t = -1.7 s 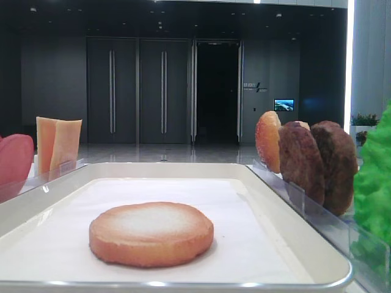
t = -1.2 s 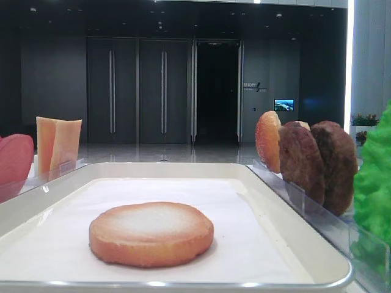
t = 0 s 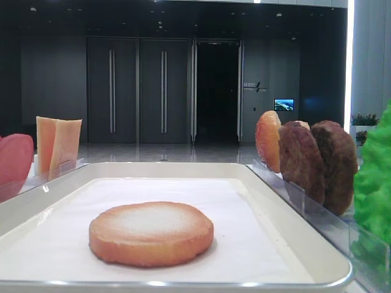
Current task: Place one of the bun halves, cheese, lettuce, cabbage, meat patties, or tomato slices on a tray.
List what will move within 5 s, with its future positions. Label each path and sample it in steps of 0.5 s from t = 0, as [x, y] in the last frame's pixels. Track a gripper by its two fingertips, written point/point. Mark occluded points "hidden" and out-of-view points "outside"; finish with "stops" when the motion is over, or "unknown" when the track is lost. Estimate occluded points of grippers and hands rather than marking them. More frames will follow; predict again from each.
green lettuce leaf: [386, 176] [386, 176] [386, 176] [386, 176] [387, 170] [388, 157] [385, 136] [273, 74] [139, 59] [71, 108] [97, 155]
robot's right gripper: outside outside outside outside outside outside outside outside outside [80, 47]/[89, 57] [117, 101]/[124, 108]

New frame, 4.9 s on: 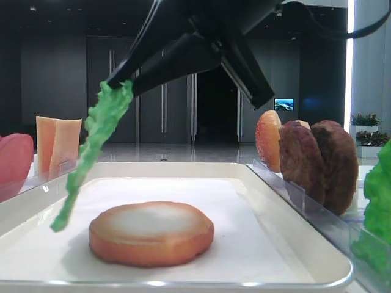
green lettuce leaf: [92, 151] [115, 168] [139, 184] [146, 195] [153, 206] [159, 217] stops
robot's right gripper: [103, 96]/[110, 103] [136, 114]/[143, 120] [158, 134]/[165, 139] [164, 139]/[184, 151] [163, 103]/[206, 130] [299, 50]/[337, 68] outside outside outside outside outside

